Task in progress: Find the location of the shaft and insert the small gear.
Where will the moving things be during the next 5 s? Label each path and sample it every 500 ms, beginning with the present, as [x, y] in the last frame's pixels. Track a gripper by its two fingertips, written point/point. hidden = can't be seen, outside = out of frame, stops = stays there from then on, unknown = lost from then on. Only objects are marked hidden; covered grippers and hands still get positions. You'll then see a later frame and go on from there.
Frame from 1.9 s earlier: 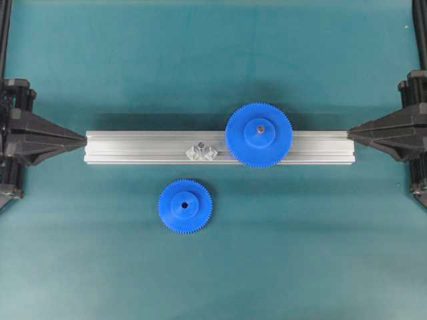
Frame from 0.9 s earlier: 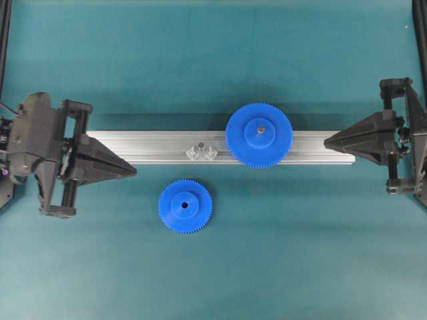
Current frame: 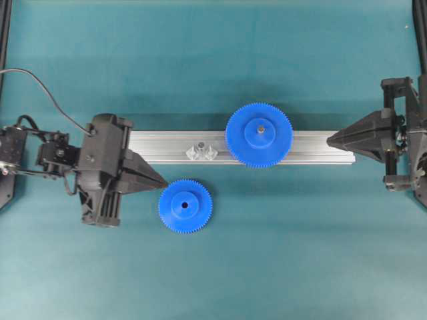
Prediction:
robot's left gripper: [163, 183]/[162, 186] [171, 189]/[171, 192] [177, 193]/[177, 195] [182, 195]/[182, 197] [187, 197]/[187, 200] [190, 200]/[190, 202] [188, 202]/[188, 204] [190, 202]/[189, 205] [193, 203]/[192, 205] [194, 184]/[189, 226] [194, 184]/[189, 227]

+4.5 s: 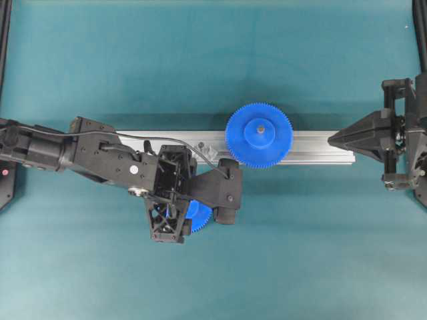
small blue gear: [185, 206] [185, 206] [185, 206] [185, 206] [184, 206] [183, 206] [182, 205] [187, 202] [196, 183] [198, 173] [199, 163]
robot's left gripper: [194, 185]/[189, 226] [194, 184]/[189, 227] [194, 185]/[189, 227] [196, 186]/[190, 228] [196, 186]/[191, 226] [194, 193]/[190, 222] [192, 192]/[188, 221] [196, 186]/[191, 217] [203, 165]/[198, 197] [206, 150]/[200, 182] [207, 138]/[202, 171]

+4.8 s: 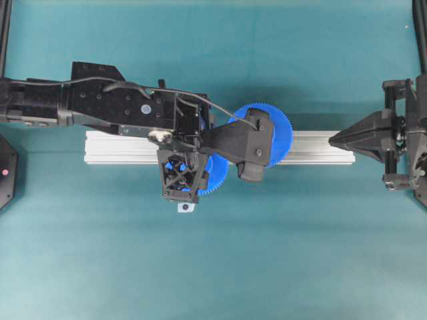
small blue gear: [199, 167] [200, 158] [201, 150] [202, 142] [203, 145] stops
robot's left gripper: [205, 145]/[200, 177] [207, 127]/[203, 160] [207, 125]/[203, 157] [209, 122]/[204, 154] [211, 126]/[207, 157] [211, 129]/[207, 160] [204, 126]/[201, 156] [204, 123]/[201, 153] [208, 123]/[204, 153] [208, 124]/[205, 154] [208, 129]/[205, 158]

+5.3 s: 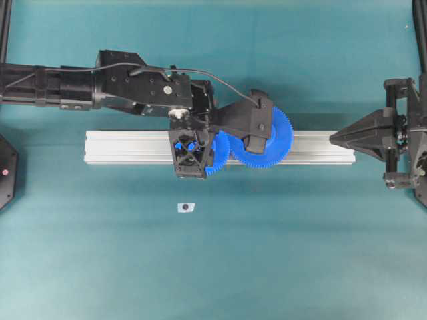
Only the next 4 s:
robot's left gripper: [208, 128]/[205, 158] [209, 124]/[205, 164] [211, 124]/[207, 165] [210, 120]/[206, 163] stops

